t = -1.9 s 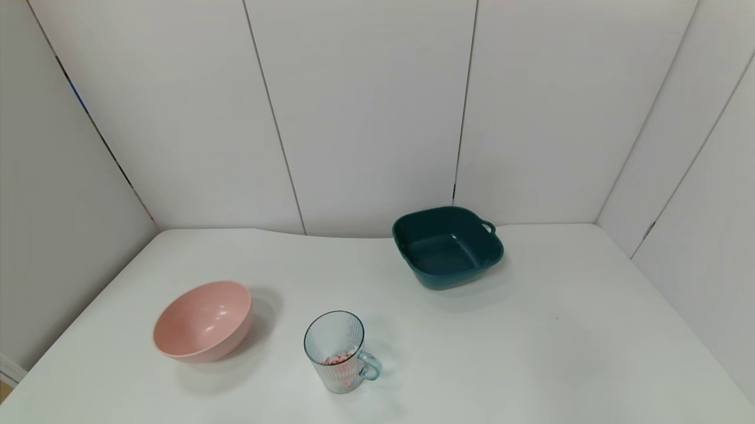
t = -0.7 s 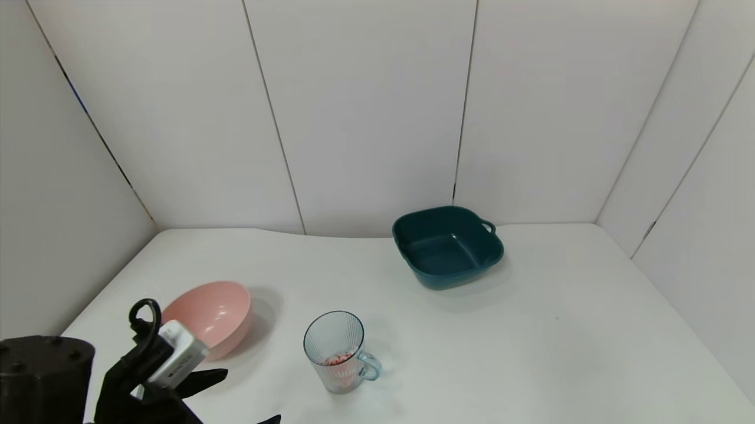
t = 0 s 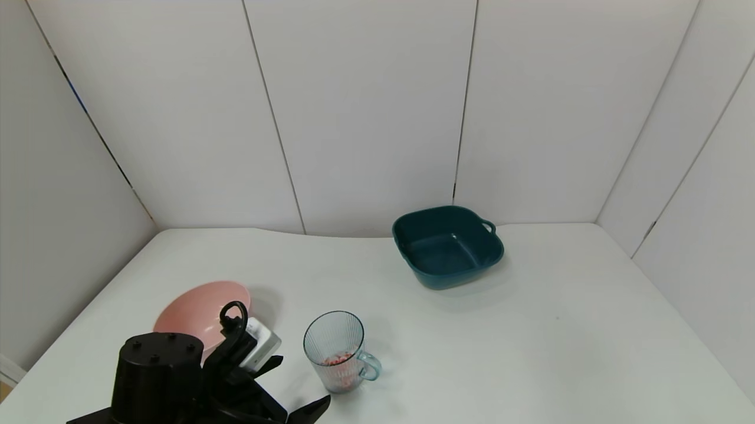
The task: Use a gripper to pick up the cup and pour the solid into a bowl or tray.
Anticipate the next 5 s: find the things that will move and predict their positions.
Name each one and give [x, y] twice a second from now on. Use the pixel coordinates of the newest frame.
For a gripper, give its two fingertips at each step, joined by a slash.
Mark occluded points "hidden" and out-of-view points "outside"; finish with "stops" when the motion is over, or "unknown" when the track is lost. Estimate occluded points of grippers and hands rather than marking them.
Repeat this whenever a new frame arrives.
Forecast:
clear blue cup with handle: [340, 352] [340, 352] [341, 350] [341, 346] [339, 343] [339, 342] [339, 342] [338, 340] [337, 335] [332, 328] [300, 299]
small red and white pieces: [341, 370] [341, 370] [342, 367] [342, 364] [342, 361] [342, 359] [342, 359] [342, 358] [340, 354] [336, 348] [305, 322]
robot's left gripper: [278, 359]/[325, 395] [297, 352]/[344, 382] [303, 358]/[349, 385] [306, 350]/[352, 376] [310, 337]/[357, 362] [314, 333]/[360, 357] [316, 333]/[362, 357] [319, 335]/[358, 356] [321, 334]/[356, 353] [317, 323]/[353, 341] [295, 306]/[332, 323]

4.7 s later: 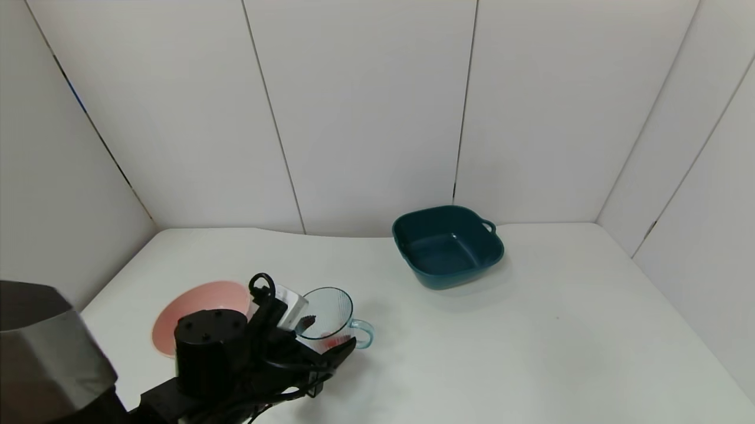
clear blue cup with handle: [329, 324] [274, 277] [216, 237] [143, 245] [101, 264] [102, 271] [103, 277] [105, 283] [107, 290] [113, 297] [113, 298]
small red and white pieces: [334, 344] [281, 302] [225, 267] [154, 275] [105, 293] [97, 294] hidden hidden hidden hidden hidden
robot's left gripper: [311, 321]/[347, 339] [265, 266]/[306, 280] [197, 232]/[244, 243] [110, 243]/[165, 253] [65, 261]/[123, 276] [62, 265]/[115, 290] [60, 267]/[104, 300] [71, 270]/[105, 308] [76, 272]/[101, 315] [85, 273]/[103, 317] [88, 275]/[101, 321]

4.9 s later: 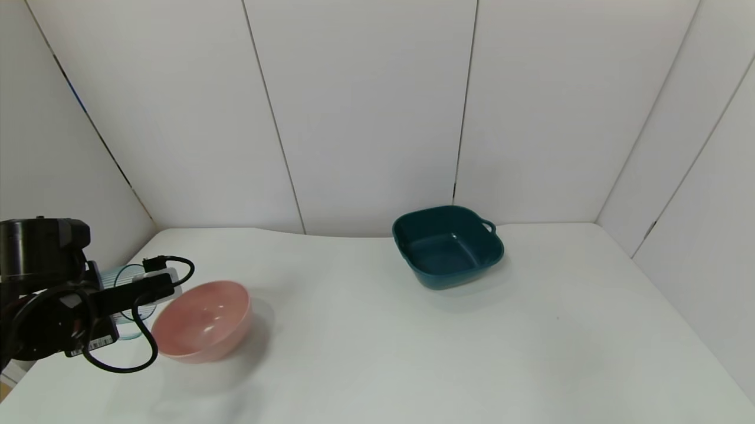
clear blue cup with handle: [112, 298] [116, 297] [121, 296] [125, 296] [125, 296] [120, 296] [116, 296] [113, 294] [112, 294] [113, 280] [109, 260]
small red and white pieces: hidden hidden hidden [198, 329] [214, 330] stops
robot's left gripper: [87, 275]/[102, 320] [94, 268]/[103, 314] [105, 266]/[110, 313] [110, 265]/[111, 312] [112, 266]/[108, 314] [109, 265]/[102, 314] [115, 263]/[106, 312] [114, 261]/[105, 310] [113, 261]/[104, 310] [109, 252]/[104, 300] [90, 232]/[101, 280]

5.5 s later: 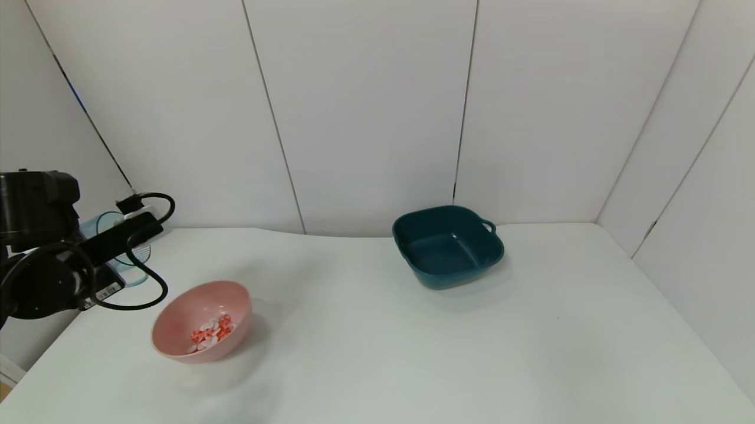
clear blue cup with handle: [108, 246] [97, 248] [87, 243] [85, 236] [101, 238] [128, 244] [146, 250] [159, 257] [166, 261] stops
robot's left gripper: [66, 233]/[104, 272] [58, 239]/[113, 262] [61, 243]/[117, 247] [63, 237]/[113, 234] [76, 242]/[120, 237] [110, 247]/[148, 244] [137, 255]/[171, 253] [153, 260]/[185, 258] [151, 262]/[190, 259] [148, 261]/[190, 259] [141, 264]/[186, 261]

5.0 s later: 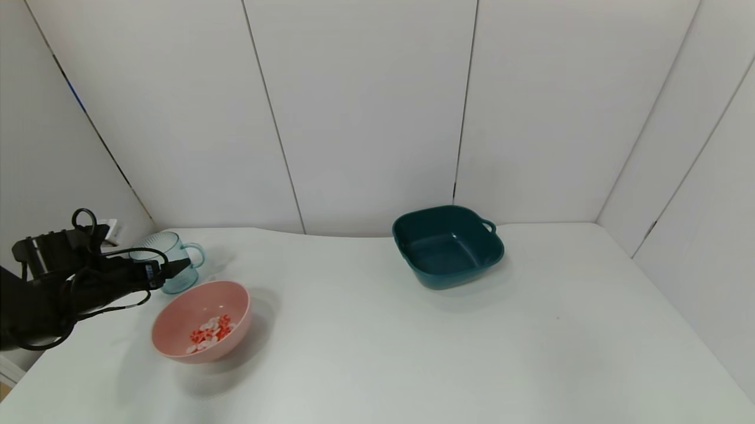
robot's left gripper: [141, 264]/[186, 261] [116, 262]/[167, 258] [65, 250]/[130, 245] [21, 251]/[99, 250] outside/[81, 278] outside/[77, 297] outside/[73, 368] outside outside outside outside

